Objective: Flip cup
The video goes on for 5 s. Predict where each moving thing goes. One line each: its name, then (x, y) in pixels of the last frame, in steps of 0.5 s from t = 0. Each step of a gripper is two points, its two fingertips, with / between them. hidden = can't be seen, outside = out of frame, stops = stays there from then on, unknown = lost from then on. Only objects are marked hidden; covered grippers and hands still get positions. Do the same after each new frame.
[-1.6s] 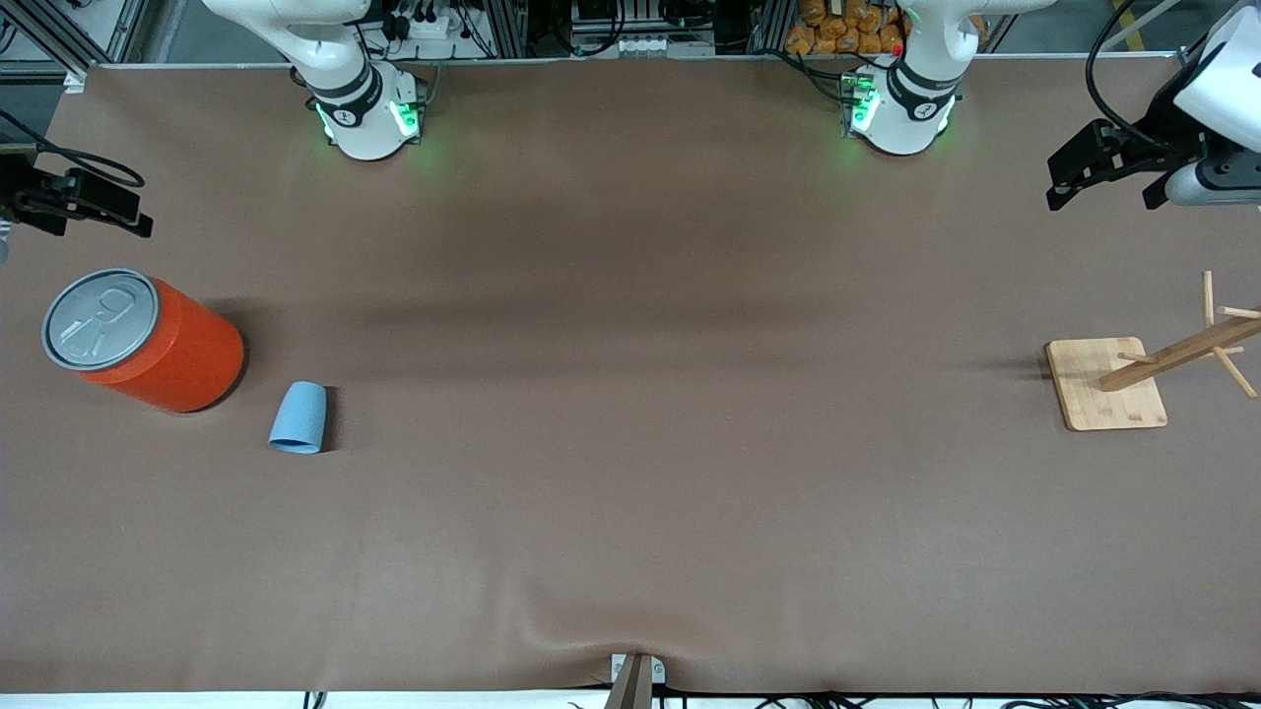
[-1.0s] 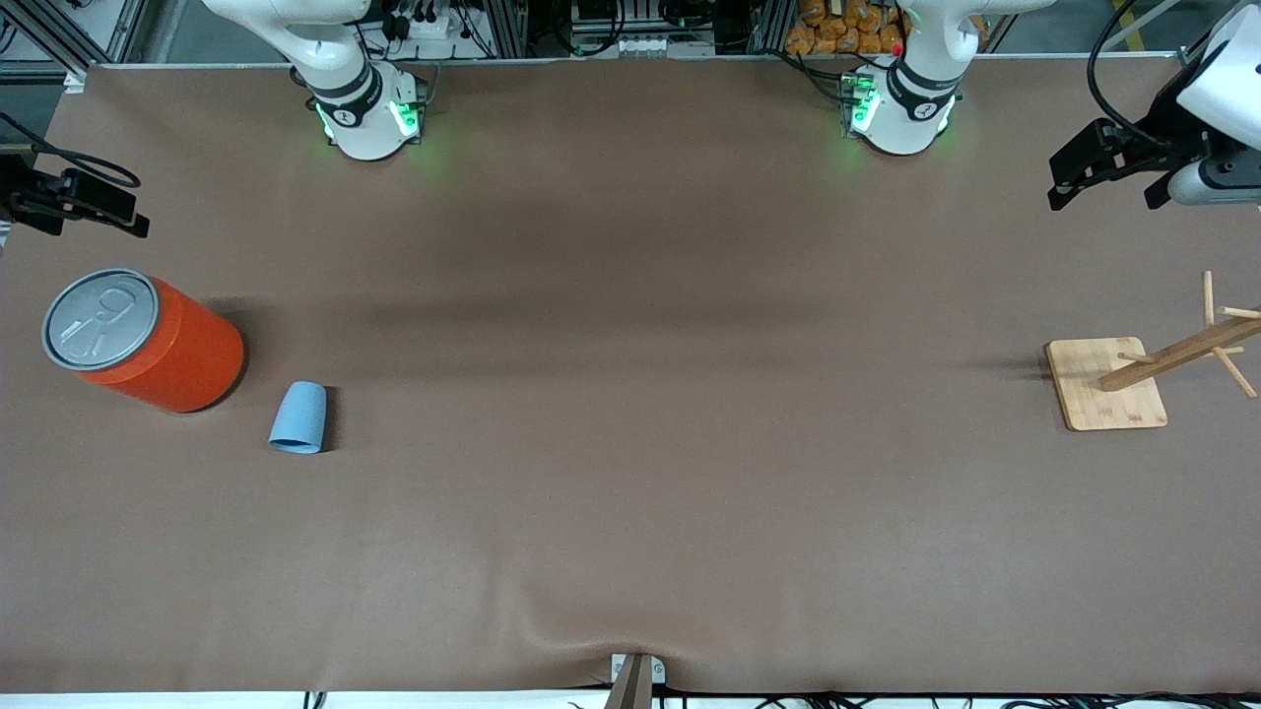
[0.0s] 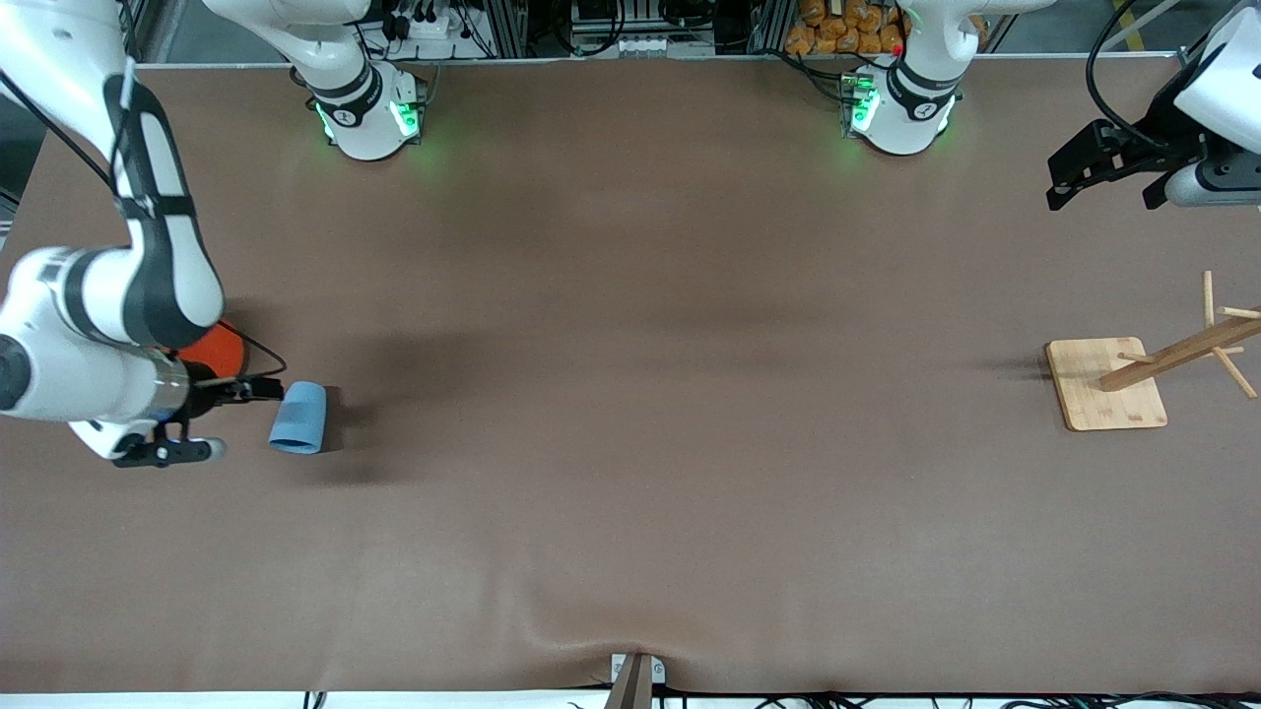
blue cup: (297, 418) (298, 425) (299, 432) (305, 439) (423, 439) (556, 406) (595, 392) (609, 390) (622, 389) (627, 381) (623, 363)
robot's left gripper: (1053, 204)/(1142, 202) (1051, 200)/(1140, 199) (1054, 195)/(1144, 193) (1052, 188)/(1141, 187) (1055, 184)/(1143, 182) (1049, 189)/(1135, 186) (1034, 199)/(1118, 197) (969, 239)/(1039, 242) (863, 279)/(917, 284) (778, 313)/(819, 312) (705, 335)/(737, 329)
robot's right gripper: (220, 398)/(276, 393) (268, 423)/(319, 418) (281, 421)/(325, 412) (278, 446)/(318, 425) (386, 453)/(417, 414) (554, 422)/(568, 378) (591, 411)/(595, 371) (608, 409)/(610, 368) (608, 418)/(611, 370) (583, 395)/(598, 344) (466, 410)/(503, 359)

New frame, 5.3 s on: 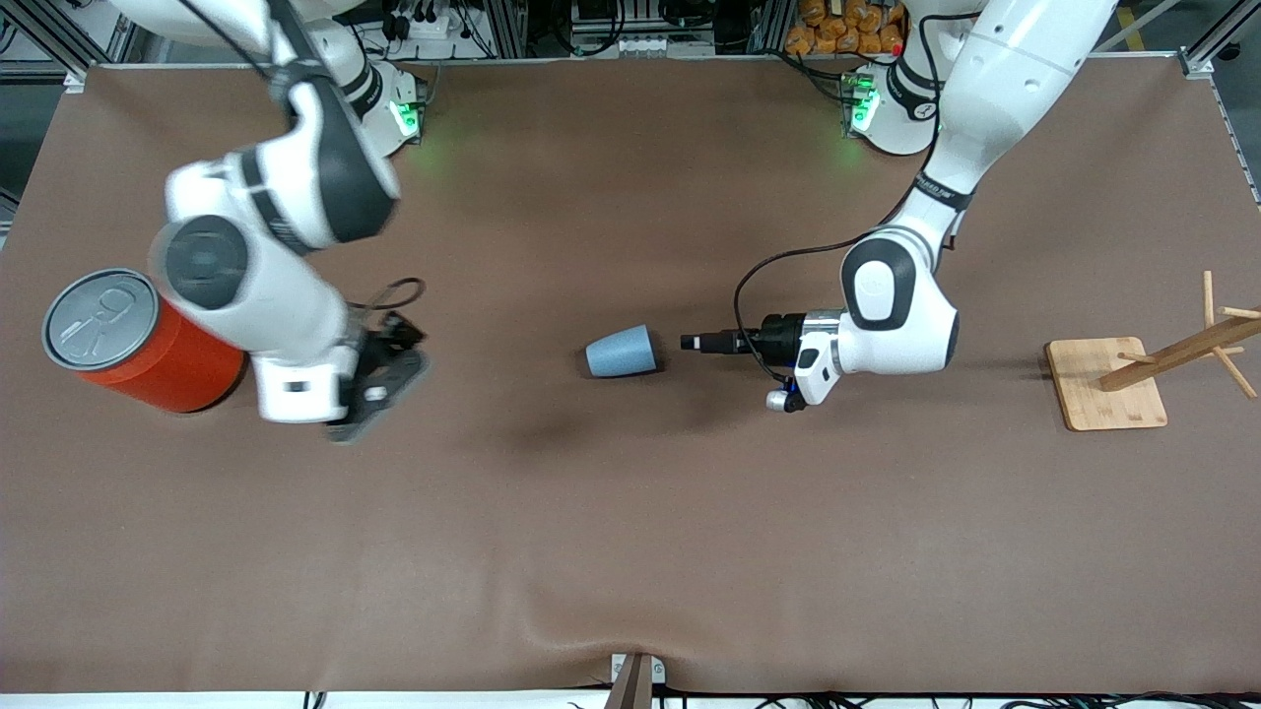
blue cup: (621, 353) (618, 342) (617, 335) (617, 337) (636, 346) (695, 361) (802, 379) (881, 384) (917, 390) (930, 396) (932, 396)
robot's left gripper: (682, 342)/(705, 339) (664, 348)/(678, 348) (638, 330)/(650, 330) (630, 333)/(637, 334) (636, 344)/(636, 345) (689, 356)/(691, 356) (813, 380)/(815, 380) (877, 378)/(880, 378) (907, 393)/(910, 392) (913, 407)/(917, 405) (916, 414)/(957, 395)
robot's right gripper: (360, 408)/(412, 360) (162, 344)/(237, 317) (57, 270)/(138, 261) (59, 226)/(135, 224) (58, 220)/(133, 219) (37, 241)/(120, 240) (28, 249)/(114, 246) (29, 248)/(116, 242) (31, 246)/(117, 240) (38, 233)/(121, 236) (39, 230)/(121, 236)

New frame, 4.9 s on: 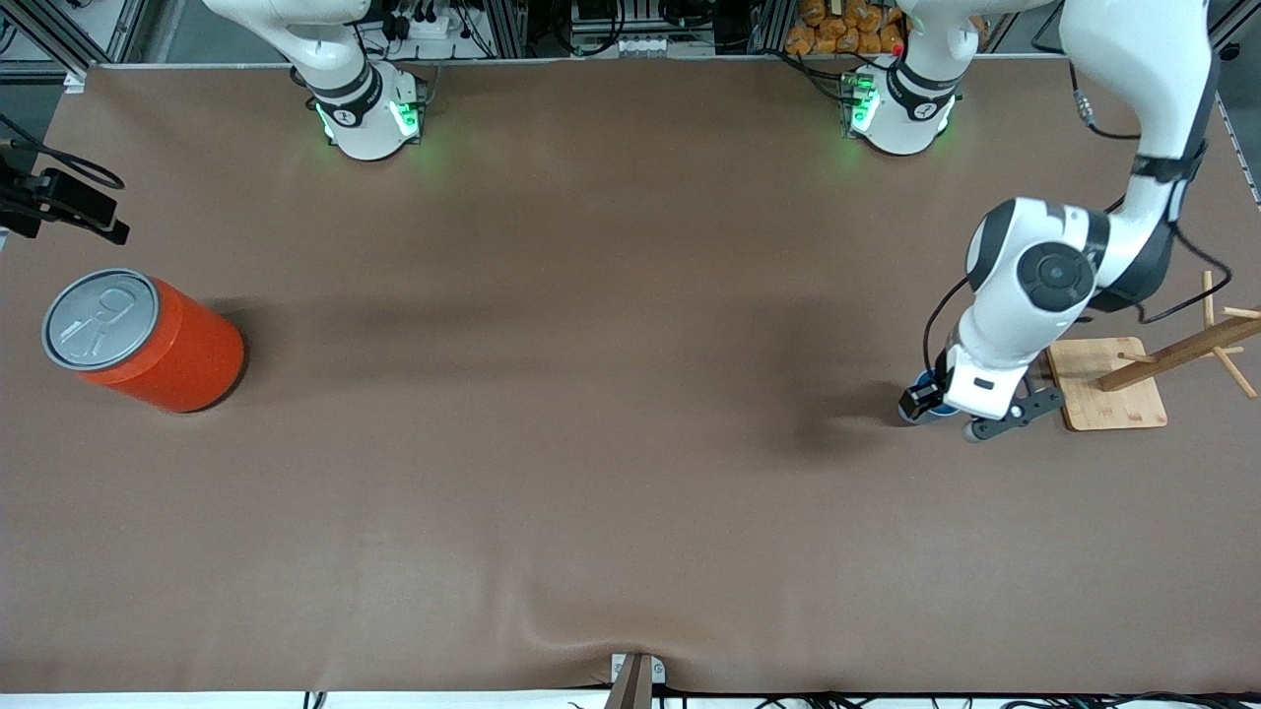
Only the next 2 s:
robot's left gripper: (913, 414)/(950, 398) (955, 382)/(1018, 359) (1022, 286)/(1101, 267) (1079, 262)/(1162, 251) (1076, 241)/(1160, 232)

